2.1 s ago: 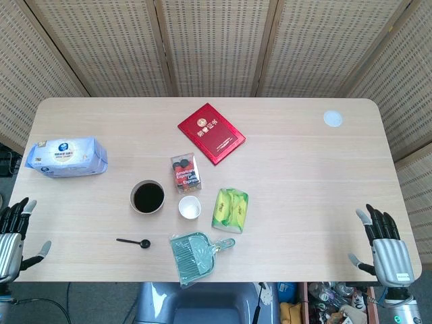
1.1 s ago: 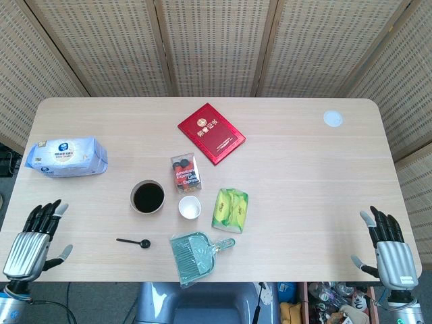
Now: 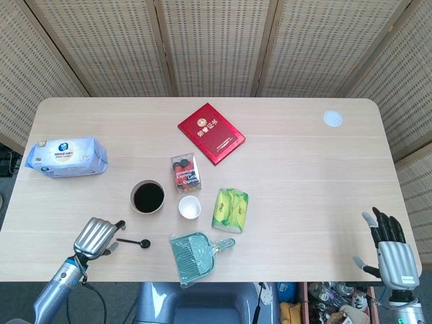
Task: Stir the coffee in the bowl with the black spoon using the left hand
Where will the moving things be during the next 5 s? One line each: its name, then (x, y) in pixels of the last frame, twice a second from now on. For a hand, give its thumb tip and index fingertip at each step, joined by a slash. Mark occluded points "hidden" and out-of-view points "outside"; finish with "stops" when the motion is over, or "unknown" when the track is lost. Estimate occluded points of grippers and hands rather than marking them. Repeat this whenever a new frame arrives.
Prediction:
black spoon: (134, 242) (134, 242) (134, 242) (134, 242) (134, 242) (132, 242) (128, 242) (121, 229) (124, 202) (137, 197) (147, 199)
left robot hand: (117, 243)/(124, 228) (122, 244)/(127, 233) (122, 243)/(126, 235) (123, 242)/(126, 236) (123, 241)/(125, 236) (121, 241)/(123, 237) (117, 241)/(120, 235) (109, 226)/(112, 220) (116, 197)/(121, 191) (134, 191)/(138, 185) (146, 193)/(151, 188)
right robot hand: (354, 257)/(363, 213) (357, 258)/(365, 214) (358, 258)/(366, 215) (358, 259)/(367, 214) (359, 259)/(369, 215) (361, 260)/(370, 215) (361, 260)/(372, 216) (361, 260)/(371, 215) (359, 259)/(370, 215) (361, 260)/(372, 216) (363, 261)/(375, 217)

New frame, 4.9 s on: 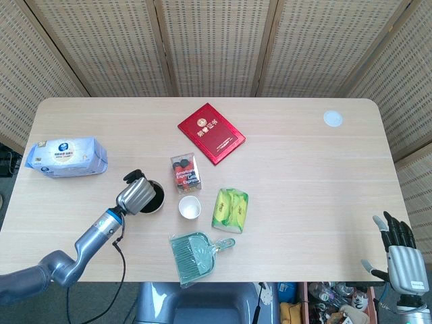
left robot hand: (144, 192)/(149, 188) (152, 190)/(157, 186) (151, 187)/(156, 183) (145, 188)/(150, 183) (147, 186)/(153, 181) (147, 189)/(153, 184) (152, 188)/(157, 183) (144, 186)/(149, 181) (150, 188)/(156, 184) (149, 185)/(154, 180) (144, 187)/(150, 183)

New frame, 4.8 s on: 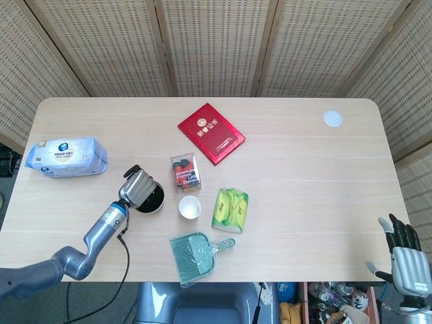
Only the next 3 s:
left robot hand: (143, 186)/(149, 182) (146, 189)/(152, 184) (145, 187)/(152, 182) (143, 186)/(152, 180) (133, 191)/(144, 177) (105, 201)/(112, 172) (84, 210)/(84, 169)
right robot hand: (367, 262)/(379, 218) (367, 263)/(381, 219) (367, 262)/(380, 219) (367, 262)/(380, 219) (366, 261)/(379, 217) (363, 258)/(374, 214) (359, 256)/(368, 212)

